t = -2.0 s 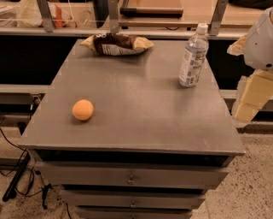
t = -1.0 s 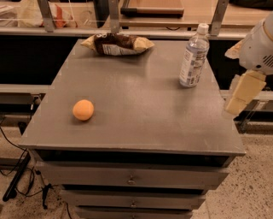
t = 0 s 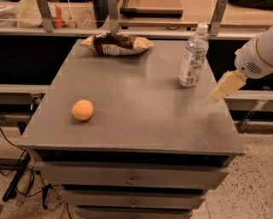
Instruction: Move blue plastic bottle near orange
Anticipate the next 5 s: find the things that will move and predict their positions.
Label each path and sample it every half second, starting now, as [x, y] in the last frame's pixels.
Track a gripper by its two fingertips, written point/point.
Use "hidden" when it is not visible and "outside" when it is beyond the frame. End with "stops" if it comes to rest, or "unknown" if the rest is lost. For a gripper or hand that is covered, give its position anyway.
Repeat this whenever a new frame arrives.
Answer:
clear plastic water bottle: [194, 59] [194, 59] [194, 59] [194, 59] [194, 59] [194, 59] [194, 59] [193, 58] [192, 57] [198, 49] [200, 42]
robot gripper with yellow fingers: [212, 98]/[230, 61] [205, 93]/[224, 62] [198, 87]/[218, 60] [192, 80]/[212, 56] [182, 76]/[203, 52] [178, 72]/[198, 49] [176, 68]/[195, 46] [179, 65]/[192, 49] [182, 61]/[189, 51] [186, 55]/[194, 45] [187, 48]/[196, 39]

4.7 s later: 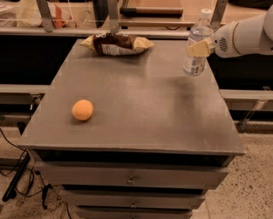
clear plastic water bottle: [199, 46] [200, 40] [188, 46] [169, 59] [149, 71] [130, 78] [119, 84] [113, 88] [111, 90] [111, 91] [110, 93]
robot gripper with yellow fingers: [186, 52]/[195, 42] [188, 47]/[197, 37] [177, 54]/[185, 42] [159, 67]/[167, 52] [141, 80]/[149, 62] [122, 89]/[132, 69] [112, 95]/[121, 74] [106, 100]/[115, 77] [104, 102]/[113, 80] [104, 104]/[113, 81] [103, 106]/[112, 83]

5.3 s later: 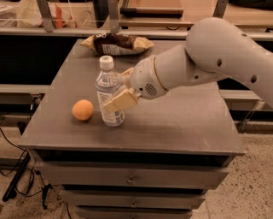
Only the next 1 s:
robot gripper with yellow fingers: [103, 107]/[112, 83] [105, 114]/[118, 76] [108, 121]/[124, 68]

